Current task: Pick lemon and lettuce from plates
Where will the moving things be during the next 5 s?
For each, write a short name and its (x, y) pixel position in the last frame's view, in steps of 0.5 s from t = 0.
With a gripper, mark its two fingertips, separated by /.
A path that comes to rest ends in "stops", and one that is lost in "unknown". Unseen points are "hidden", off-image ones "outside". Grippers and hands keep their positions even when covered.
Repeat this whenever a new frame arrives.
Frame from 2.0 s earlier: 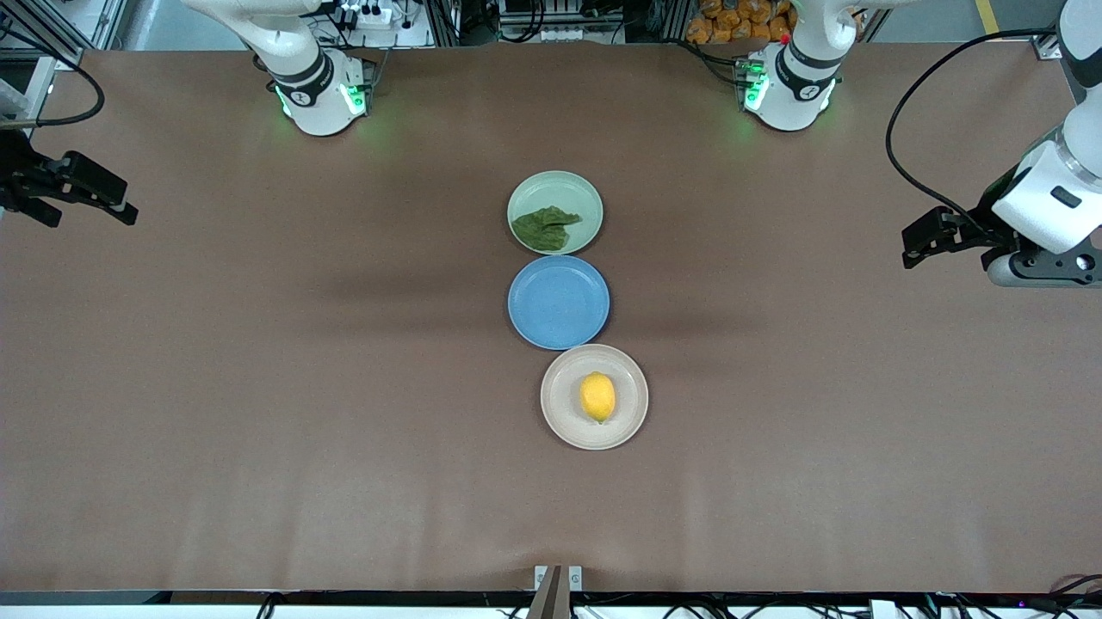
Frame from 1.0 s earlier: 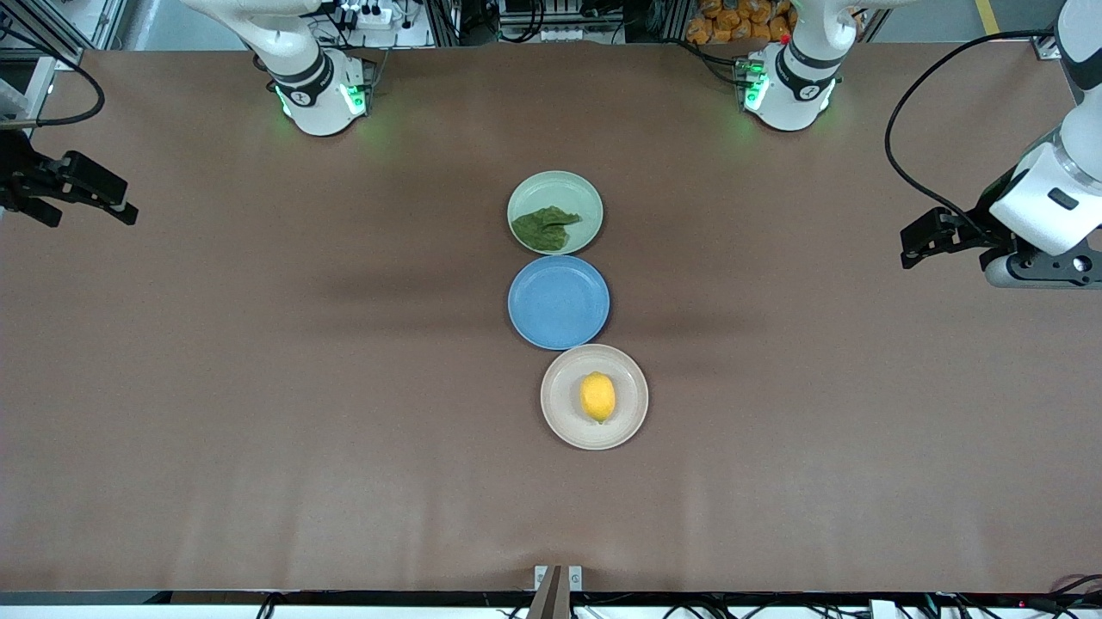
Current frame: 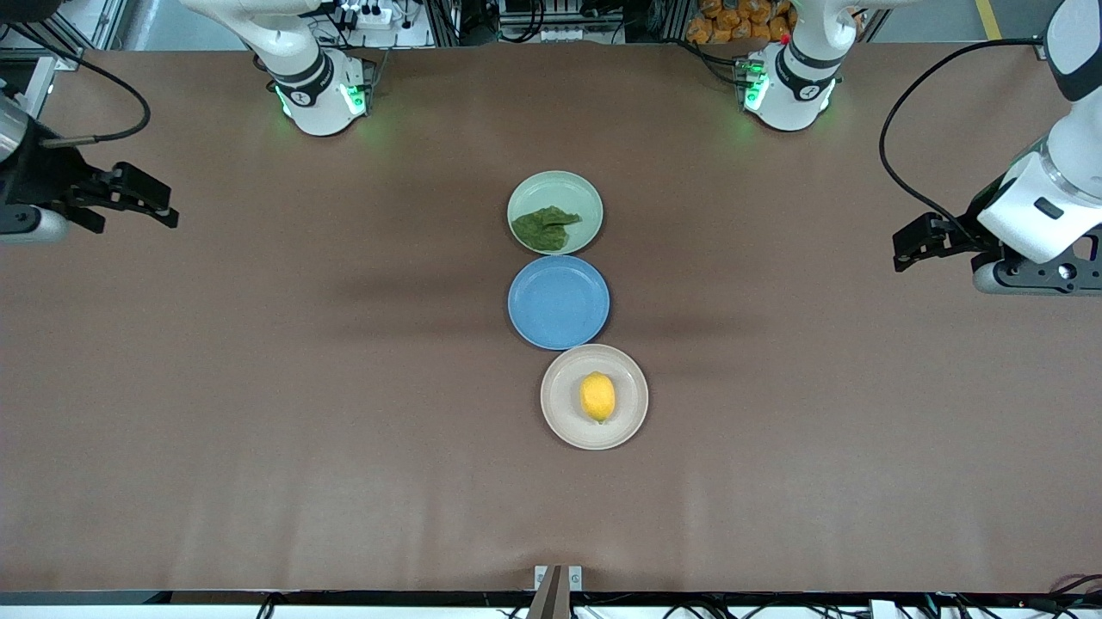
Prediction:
robot's left gripper: (899, 266)/(969, 268) (898, 268)/(968, 270) (898, 268)/(968, 270) (898, 268)/(968, 270) (898, 268)/(968, 270) (897, 268)/(967, 270) (894, 268)/(965, 270) (823, 289)/(886, 298) (726, 323)/(784, 334) (648, 358)/(698, 369) (621, 369)/(670, 377)
robot's right gripper: (105, 226)/(173, 221) (144, 227)/(211, 223) (149, 227)/(215, 224) (196, 233)/(260, 234) (292, 240)/(353, 245) (413, 246)/(468, 256) (478, 239)/(528, 251) (489, 232)/(536, 245) (505, 226)/(550, 240) (514, 225)/(557, 241) (528, 225)/(568, 243)

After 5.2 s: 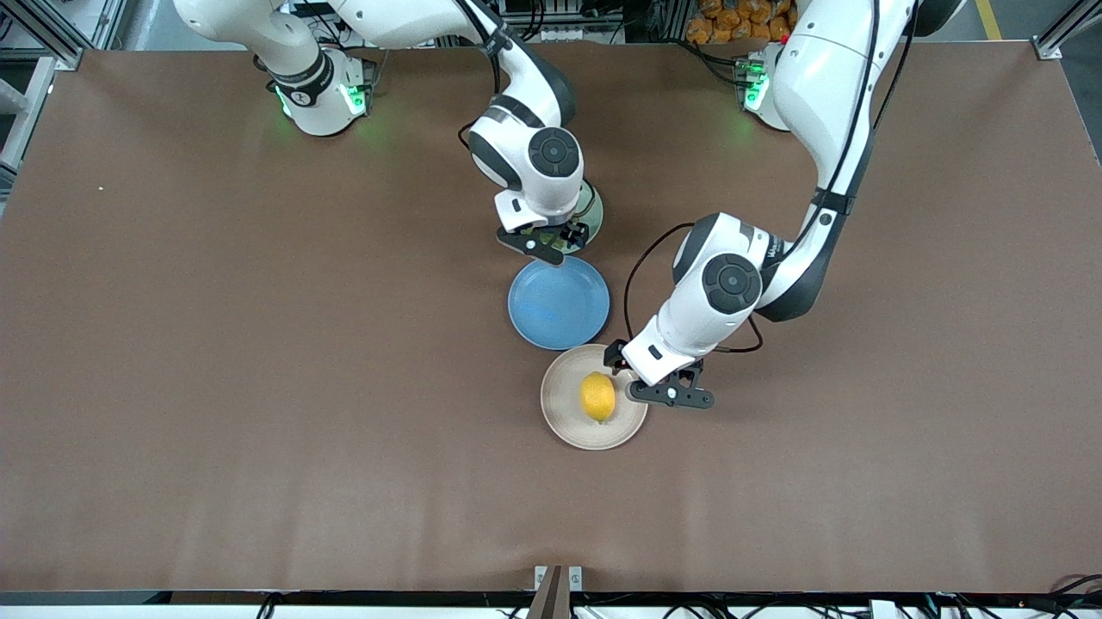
yellow lemon: (598, 397) (598, 397) (598, 397) (598, 397) (598, 397) (598, 395) (603, 392) (620, 392) (674, 389) (757, 381) (809, 373)
robot's left gripper: (615, 370)/(663, 377) (600, 378)/(647, 384) (581, 387)/(626, 390) (574, 391)/(617, 393) (574, 393)/(617, 396) (577, 395)/(617, 397) (583, 400)/(611, 401) (597, 394)/(627, 395) (648, 398)/(679, 396) (733, 382)/(764, 380) (790, 373)/(820, 370)

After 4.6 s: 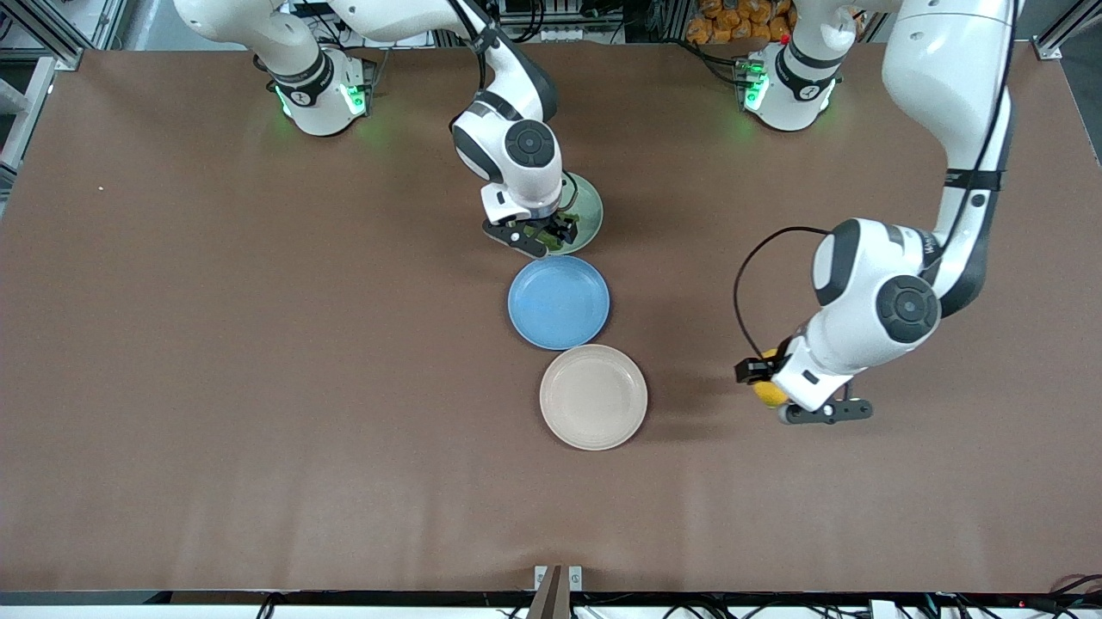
yellow lemon: (771, 378) (816, 371) (812, 375) (807, 379) stops
green lettuce leaf: (544, 227) (544, 227) (546, 227) (548, 227) (549, 227) (541, 236) (525, 253) (441, 323) (324, 365) (260, 377) (268, 368)
robot's left gripper: (746, 380)/(777, 378) (793, 372)/(823, 369) (797, 381)/(826, 377) (787, 385)/(816, 381) (785, 393)/(829, 388) (798, 391)/(845, 386) (811, 379)/(861, 374) (833, 367)/(887, 362) (858, 328)/(918, 323) (878, 319)/(942, 314) (891, 309)/(958, 305)
robot's right gripper: (520, 222)/(559, 240) (522, 222)/(559, 240) (527, 215)/(564, 233) (530, 210)/(566, 227) (549, 214)/(566, 221) (561, 218)/(562, 219) (539, 239)/(540, 240) (452, 310)/(454, 311) (330, 352)/(332, 353) (258, 359)/(260, 360) (229, 352)/(264, 358)

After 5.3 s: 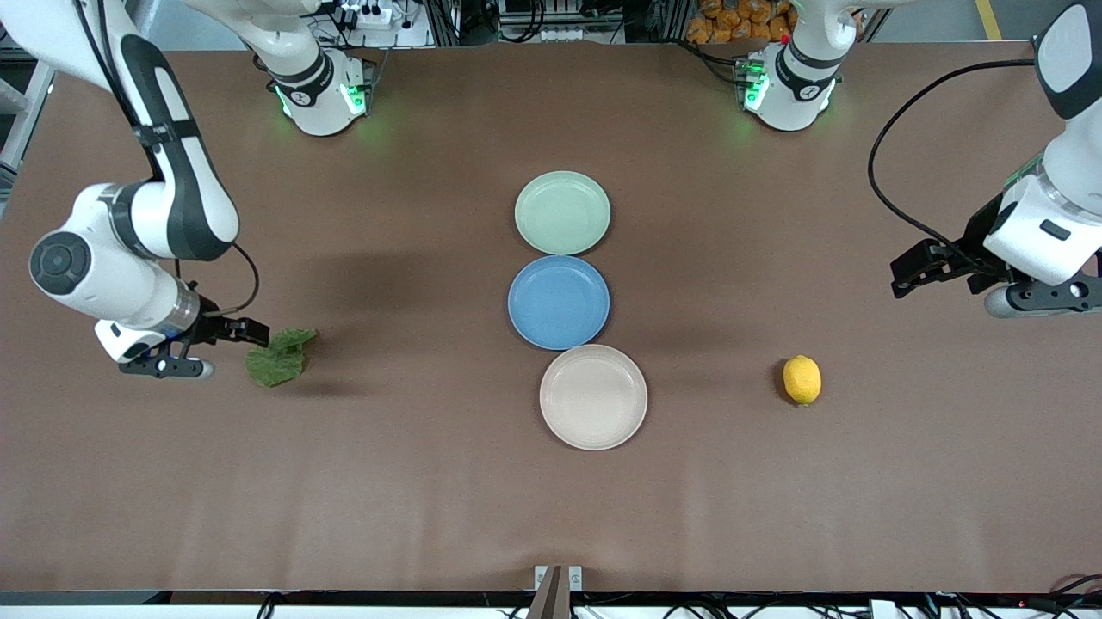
robot's left gripper: (897, 293)/(967, 288) (904, 273)/(975, 270) stops
robot's right gripper: (214, 340)/(262, 343) (217, 287)/(267, 286) (173, 264)/(229, 264) (65, 231)/(139, 231) (27, 197)/(107, 197) (24, 214)/(99, 216) stops

